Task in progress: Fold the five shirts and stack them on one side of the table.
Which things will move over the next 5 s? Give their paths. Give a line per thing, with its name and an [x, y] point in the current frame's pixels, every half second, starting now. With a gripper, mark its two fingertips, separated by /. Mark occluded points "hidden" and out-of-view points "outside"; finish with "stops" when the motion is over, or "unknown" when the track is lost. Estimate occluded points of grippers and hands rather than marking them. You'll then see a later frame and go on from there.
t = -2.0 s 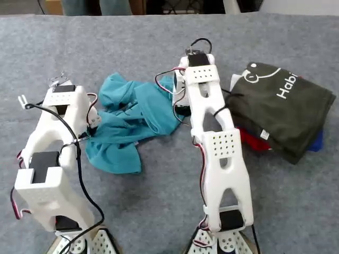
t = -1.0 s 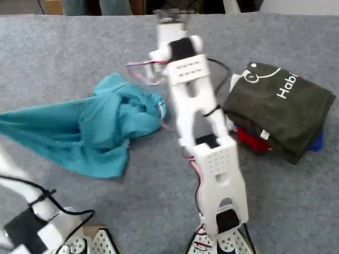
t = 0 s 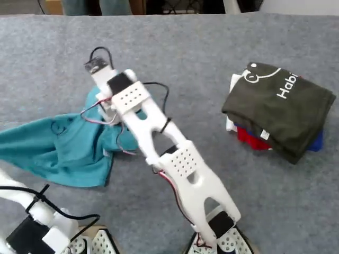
teal shirt: [73, 143] [82, 136] [85, 136] [88, 137] [90, 138] [97, 141] [108, 146] [108, 149] [105, 151] [104, 151] [106, 154]
left gripper: outside outside outside outside [0, 159]/[2, 155] [2, 161]/[5, 157] [7, 164]/[10, 160] [6, 173]/[9, 169] [3, 184]/[6, 180] [2, 188]/[5, 184] [2, 188]/[5, 184]
right gripper: [114, 117]/[120, 114] [149, 109]/[154, 106] [152, 117]/[166, 111] [151, 126]/[163, 120] [151, 133]/[157, 130] [163, 147]/[168, 144] [183, 165]/[188, 161] [169, 162]/[177, 156] [145, 154]/[157, 144] [140, 158]/[148, 152] [146, 179]/[150, 175]

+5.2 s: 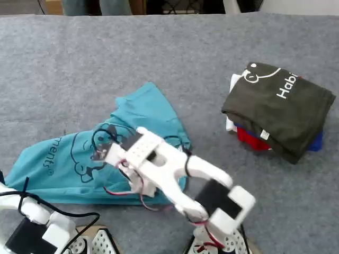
right gripper: [147, 189]/[151, 185] [144, 187]/[152, 177] [142, 184]/[150, 173] [135, 175]/[144, 163] [127, 165]/[137, 153] [128, 165]/[138, 153] [131, 167]/[141, 155] [130, 165]/[140, 153] [124, 159]/[135, 147] [122, 159]/[134, 147] [119, 162]/[131, 150]

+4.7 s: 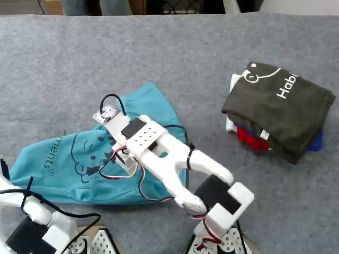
teal shirt: [107, 156] [107, 156] [107, 156] [112, 153] [114, 150] [106, 150] [94, 151] stops
right gripper: [122, 160]/[133, 148] [118, 164]/[129, 152] [118, 160]/[122, 156] [134, 147]/[138, 143] [146, 127]/[151, 123] [135, 114]/[146, 106] [113, 108]/[133, 93] [88, 117]/[102, 105] [85, 120]/[98, 107] [80, 125]/[93, 112] [79, 128]/[91, 115]

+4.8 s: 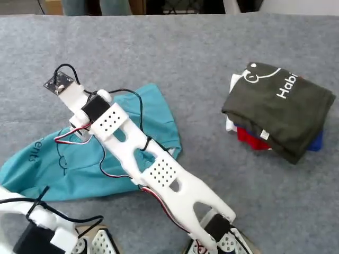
teal shirt: [96, 151] [96, 151] [96, 151] [96, 151] [96, 151] [97, 145] [99, 138] [98, 140] [98, 141] [100, 145] [101, 147]
right gripper: [78, 130]/[90, 116] [81, 126]/[93, 113] [85, 122]/[95, 111] [88, 120]/[95, 112] [90, 119]/[94, 115] [91, 104]/[95, 100] [112, 91]/[118, 87] [103, 119]/[113, 110] [108, 147]/[119, 137] [131, 166]/[138, 160] [141, 168]/[150, 162]

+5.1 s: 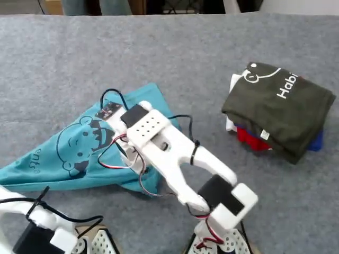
right gripper: [139, 164]/[149, 156] [114, 142]/[128, 131] [119, 133]/[132, 124] [120, 141]/[133, 131] [115, 140]/[129, 130] [109, 146]/[122, 135] [106, 149]/[119, 137] [107, 148]/[120, 137] [115, 148]/[126, 138] [119, 144]/[125, 140] [119, 142]/[123, 138]

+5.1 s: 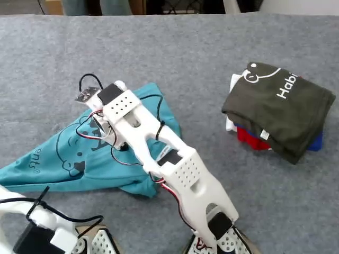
teal shirt: [101, 148] [97, 141] [107, 141] [130, 156] [107, 138] [98, 116] [104, 124] [112, 121] [121, 115] [130, 108] [134, 136]
right gripper: [119, 142]/[123, 138] [101, 104]/[107, 99] [139, 85]/[148, 75] [202, 77]/[211, 60] [139, 15]/[147, 11] [130, 6]/[136, 5] [134, 33]/[140, 29] [158, 30]/[167, 25] [187, 20]/[199, 14] [216, 10]/[232, 3] [199, 23]/[215, 14]

